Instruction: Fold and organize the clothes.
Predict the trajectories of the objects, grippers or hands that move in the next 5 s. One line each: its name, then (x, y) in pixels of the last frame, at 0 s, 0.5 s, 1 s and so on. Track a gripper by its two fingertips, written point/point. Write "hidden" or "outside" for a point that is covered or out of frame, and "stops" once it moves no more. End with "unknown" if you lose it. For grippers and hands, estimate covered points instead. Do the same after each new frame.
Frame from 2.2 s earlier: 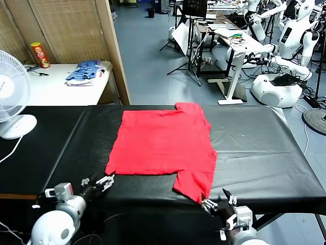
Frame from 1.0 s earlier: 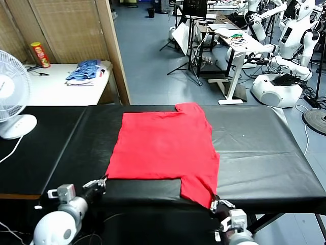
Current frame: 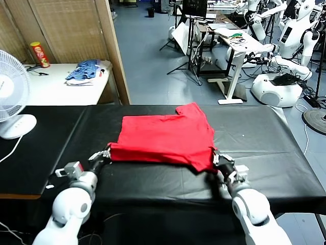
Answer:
red T-shirt with cartoon print: (167, 138) (168, 137) (168, 137) (167, 140) (166, 150) (165, 159) stops
robot's left gripper: (111, 145)/(112, 145) (110, 148)/(120, 147) (111, 160)/(127, 157) (116, 164)/(117, 164) (109, 178)/(111, 178) (96, 191)/(111, 193) (100, 153)/(119, 154) (111, 129)/(127, 128) (113, 136)/(129, 135) (120, 135)/(123, 135) (118, 130)/(120, 130)
robot's right gripper: (207, 140)/(206, 141) (218, 150)/(201, 155) (214, 162)/(205, 165) (217, 167)/(215, 167) (219, 186)/(217, 186) (230, 184)/(209, 189) (230, 133)/(211, 136) (211, 119)/(196, 121) (201, 121)/(188, 123) (194, 123)/(193, 123) (200, 119)/(198, 119)

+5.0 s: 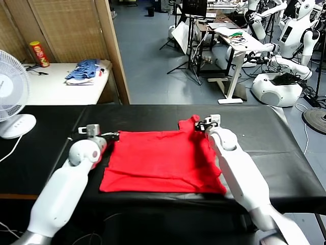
red T-shirt with cartoon print: (165, 160) (164, 164) (163, 170) (163, 171) (164, 171) (163, 171) (162, 168) (161, 168) (161, 168) (161, 168) (125, 161)
robot's left gripper: (118, 130)/(120, 130) (111, 138)/(113, 138) (110, 153)/(111, 153) (109, 166)/(116, 167) (107, 152)/(125, 151) (115, 152)/(123, 151) (112, 146)/(114, 146) (102, 147)/(118, 146) (106, 160)/(123, 158) (114, 161)/(115, 161) (73, 148)/(75, 148)
robot's right gripper: (200, 119)/(198, 119) (210, 136)/(209, 136) (210, 160)/(208, 160) (221, 158)/(206, 161) (223, 146)/(205, 148) (212, 150)/(205, 150) (212, 151)/(206, 152) (224, 151)/(205, 153) (224, 150)/(205, 152) (226, 148)/(206, 149) (227, 148)/(207, 150)

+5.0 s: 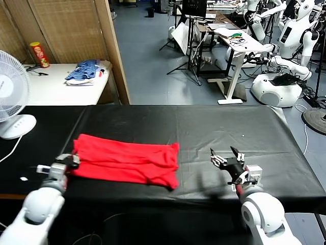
red T-shirt with cartoon print: (125, 161) (127, 161) (137, 161) (139, 161) (139, 162) (139, 162) (139, 162) (139, 162) (139, 162) (118, 159) (86, 154)
robot's left gripper: (73, 148)/(75, 148) (112, 148)/(114, 148) (147, 152)/(149, 152) (152, 153)/(156, 152) (133, 142)/(151, 141) (109, 151)/(127, 149) (107, 155)/(123, 151) (110, 161)/(123, 154) (116, 160)/(120, 158) (103, 153)/(105, 152) (61, 139)/(64, 140)
robot's right gripper: (227, 148)/(207, 150) (226, 152)/(206, 153) (224, 155)/(204, 156) (221, 155)/(201, 157) (192, 152)/(174, 157) (171, 144)/(155, 153) (176, 143)/(159, 151) (179, 139)/(160, 146) (182, 140)/(163, 146) (203, 147)/(182, 152) (208, 149)/(187, 153)

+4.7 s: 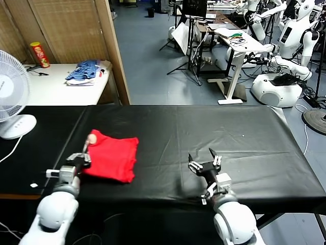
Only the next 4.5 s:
red T-shirt with cartoon print: (110, 157) (71, 151) (100, 153) (118, 160) (126, 163) (137, 161) (151, 157) stops
robot's left gripper: (88, 148)/(90, 148) (52, 134)/(55, 134) (115, 149)/(118, 149) (145, 152)/(161, 156) (123, 150)/(143, 153) (112, 152)/(133, 154) (107, 158)/(128, 160) (99, 174)/(121, 176) (96, 194)/(118, 195) (93, 198)/(116, 199)
robot's right gripper: (207, 150)/(186, 154) (209, 150)/(188, 154) (213, 155)/(192, 159) (191, 163)/(173, 169) (156, 164)/(141, 166) (162, 154)/(160, 154) (198, 145)/(183, 159) (231, 174)/(209, 179) (241, 200)/(216, 202) (239, 202)/(214, 204)

